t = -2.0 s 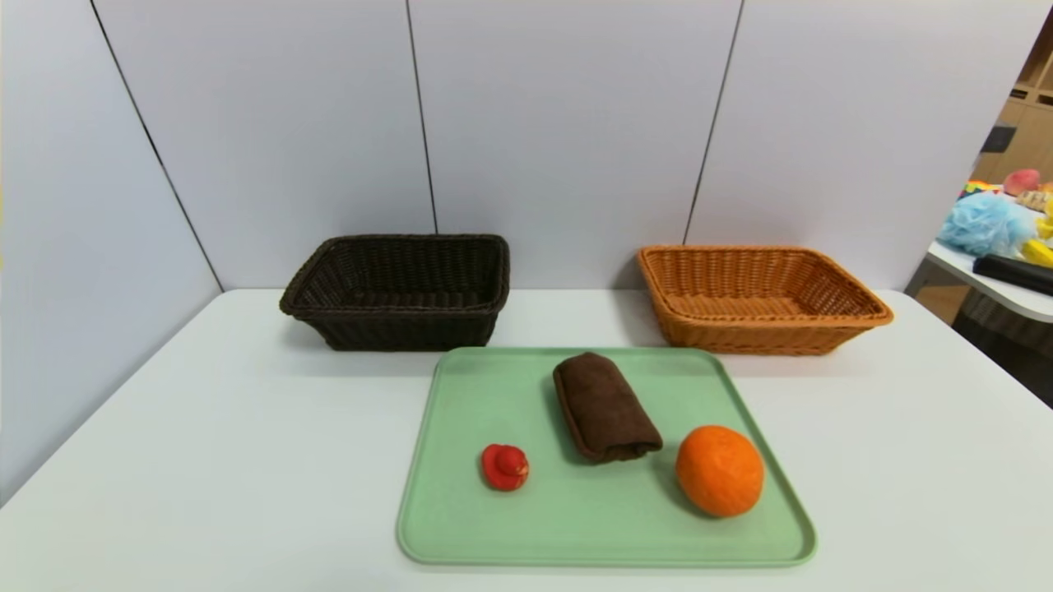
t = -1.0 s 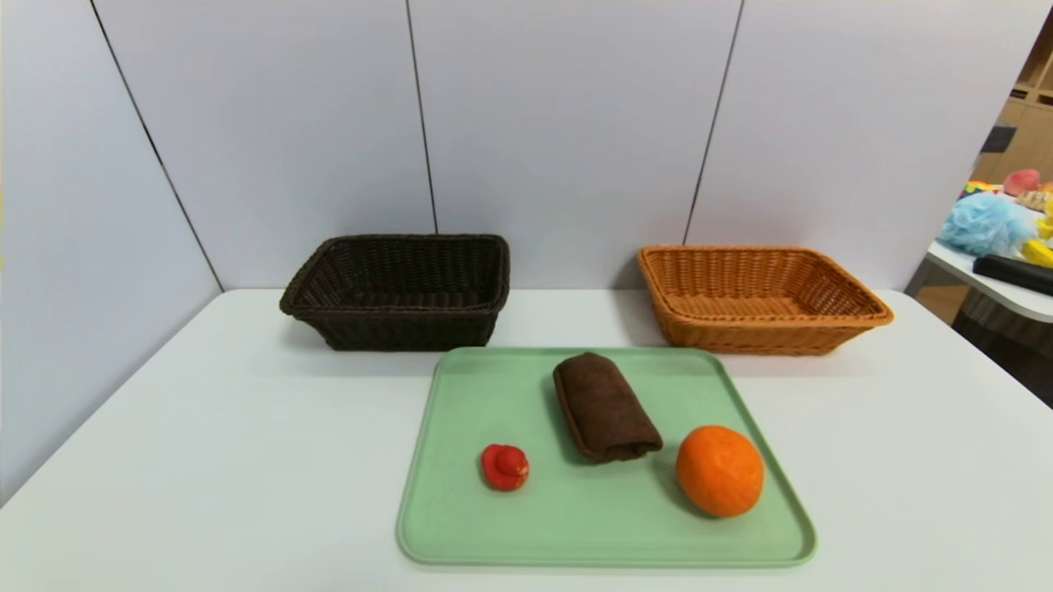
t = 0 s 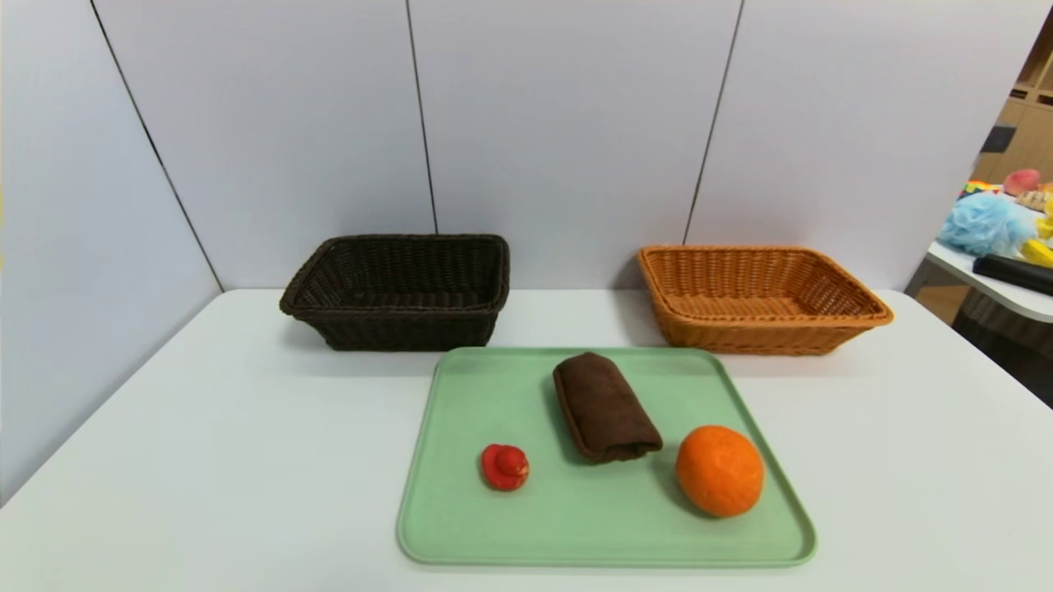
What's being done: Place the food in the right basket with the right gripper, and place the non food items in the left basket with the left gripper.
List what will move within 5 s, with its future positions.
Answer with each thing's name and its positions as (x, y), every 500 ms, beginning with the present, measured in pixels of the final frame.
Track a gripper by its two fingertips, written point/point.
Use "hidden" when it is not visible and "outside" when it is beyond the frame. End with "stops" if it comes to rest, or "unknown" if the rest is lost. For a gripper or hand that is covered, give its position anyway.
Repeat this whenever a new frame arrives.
orange fruit: (719, 470) (719, 470) (719, 470) (719, 470) (719, 470) (719, 470) (719, 470) (718, 472) (717, 474) (716, 474) (719, 449)
robot's left gripper: outside outside/(79, 582) (69, 411)/(175, 417) (204, 354)/(281, 357) (271, 368)/(340, 385) (290, 381)/(357, 397) (297, 386)/(364, 403) stops
robot's right gripper: outside outside (1015, 492)/outside (909, 443)/(987, 421) (794, 457)/(858, 420) (741, 444)/(808, 414) (701, 464)/(767, 428) (689, 493)/(756, 449) (681, 505)/(746, 459) (691, 496)/(736, 465) (693, 468)/(740, 441)

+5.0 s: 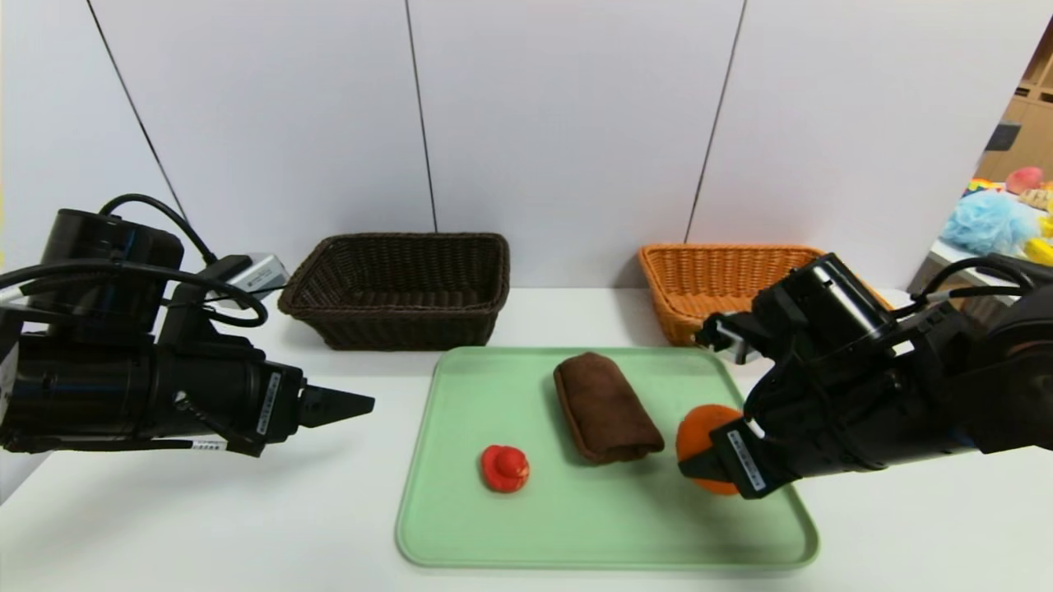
orange fruit: (719, 449) (730, 376) (765, 290) (774, 247) (766, 245) (761, 259) (759, 274) (754, 290) (754, 296) (759, 296) (763, 296)
robot's right gripper: (693, 468)/(740, 441) (701, 390)/(754, 373) (736, 296)/(791, 293) (749, 247)/(801, 250) (738, 248)/(785, 251) (738, 263)/(783, 266) (737, 276)/(781, 278) (728, 282)/(785, 284) (736, 262)/(801, 265) (761, 239)/(836, 243) (769, 236)/(854, 237)

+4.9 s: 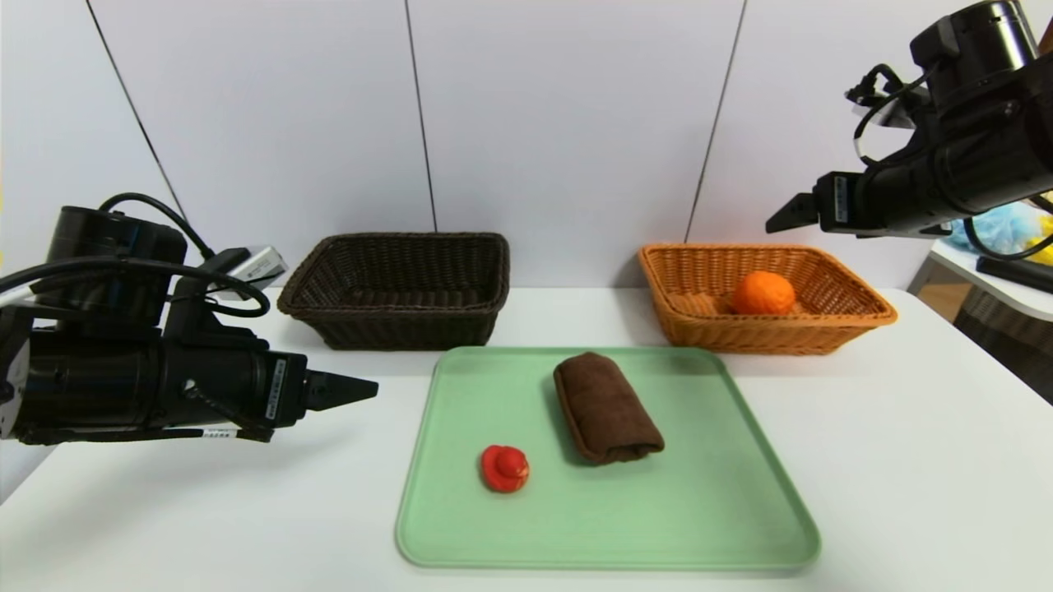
rolled brown towel: (605, 408) (605, 408) (605, 408) (605, 408) (605, 408) (605, 410) (605, 411) (604, 411) (599, 401) (575, 366) (520, 291)
robot's left gripper: (306, 374)/(372, 384) (309, 363)/(375, 372) (385, 345)/(451, 358) (468, 346)/(546, 357) (529, 368)/(613, 374) (558, 373)/(643, 378) (558, 383)/(639, 391) (559, 389)/(636, 397) (579, 389)/(609, 393) (569, 357)/(591, 358) (506, 279)/(528, 278)
robot's right gripper: (774, 232)/(856, 235) (754, 266)/(841, 265) (762, 337)/(852, 329) (757, 344)/(848, 337) (758, 353)/(849, 346) (758, 351)/(849, 345) (760, 355)/(851, 349) stops

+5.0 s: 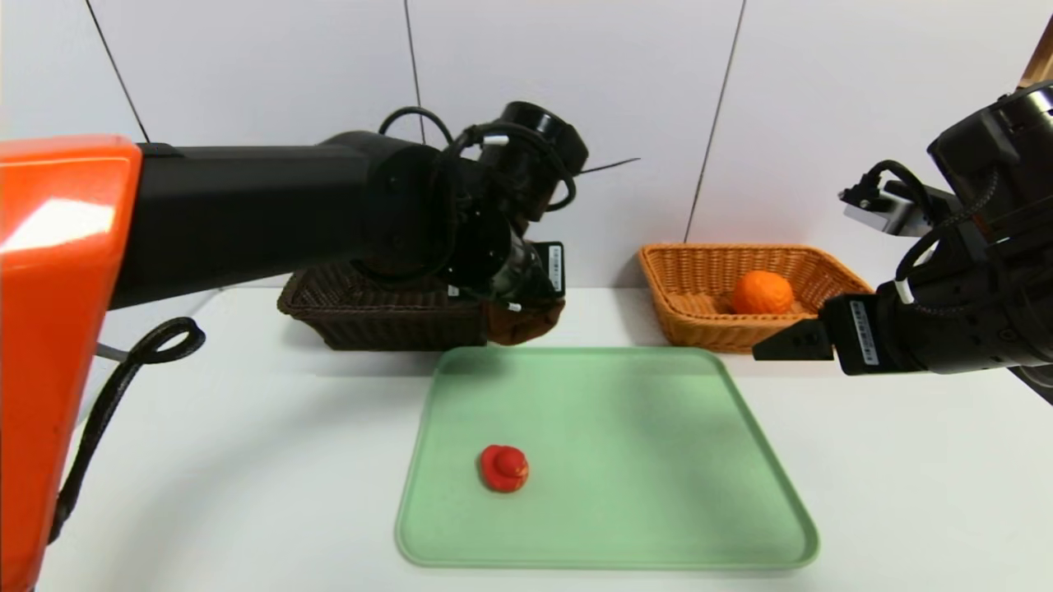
rolled brown towel: (520, 291) (434, 233) (403, 219) (400, 242) (397, 265) (417, 276) (423, 278) (423, 278) (423, 278) hidden (423, 278)
robot's left gripper: (506, 279)/(528, 278) (423, 219)/(443, 220) (399, 210)/(416, 216) (385, 228)/(395, 241) (387, 244)/(404, 268) (383, 236)/(409, 275) (375, 217)/(411, 259) (416, 233)/(479, 252) (422, 314)/(501, 327) (433, 387)/(522, 400) (439, 427)/(531, 443)
robot's right gripper: (766, 357)/(857, 351) (767, 365)/(859, 358) (768, 374)/(859, 367) stops

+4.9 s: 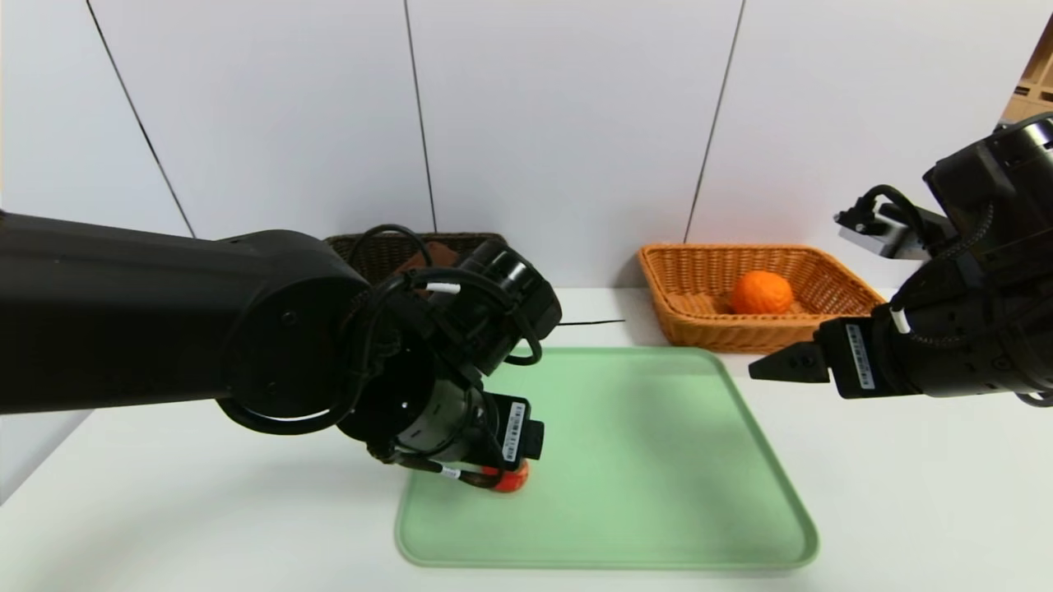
red toy duck: (505, 467) (505, 467) (506, 469) (506, 471) hidden hidden (424, 298) (409, 281) (387, 269) (378, 270) (364, 284)
robot's left gripper: (436, 423)/(529, 438) (446, 441)/(537, 459) (459, 450)/(546, 468) (483, 453)/(527, 462) (486, 452)/(524, 460) (472, 414)/(510, 419) (434, 314)/(468, 316) (392, 264)/(421, 262) (368, 259)/(394, 257) (363, 259)/(387, 256) (350, 261)/(391, 258)
robot's right gripper: (761, 376)/(851, 368) (761, 378)/(850, 370) (761, 379)/(851, 371) (763, 378)/(853, 370) (764, 376)/(855, 368) (769, 377)/(860, 369) (777, 382)/(868, 374) (778, 386)/(870, 378) (779, 389)/(871, 381) stops

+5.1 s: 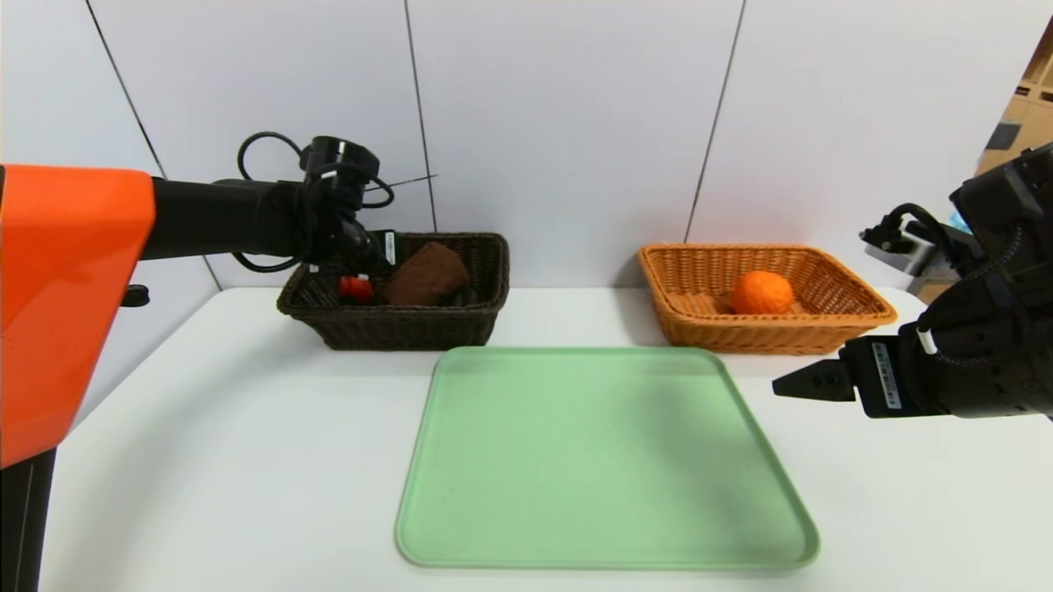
robot's left gripper: (347, 261)/(393, 257) (331, 266)/(392, 261) (327, 278)/(402, 278) (311, 329)/(399, 341) (245, 419)/(342, 452) (130, 490)/(240, 523) (16, 554)/(141, 567) outside outside outside outside
robot's right gripper: (784, 392)/(877, 386) (791, 387)/(884, 381) (825, 384)/(920, 378) (897, 426)/(991, 407) (1023, 524)/outside outside outside outside outside stops

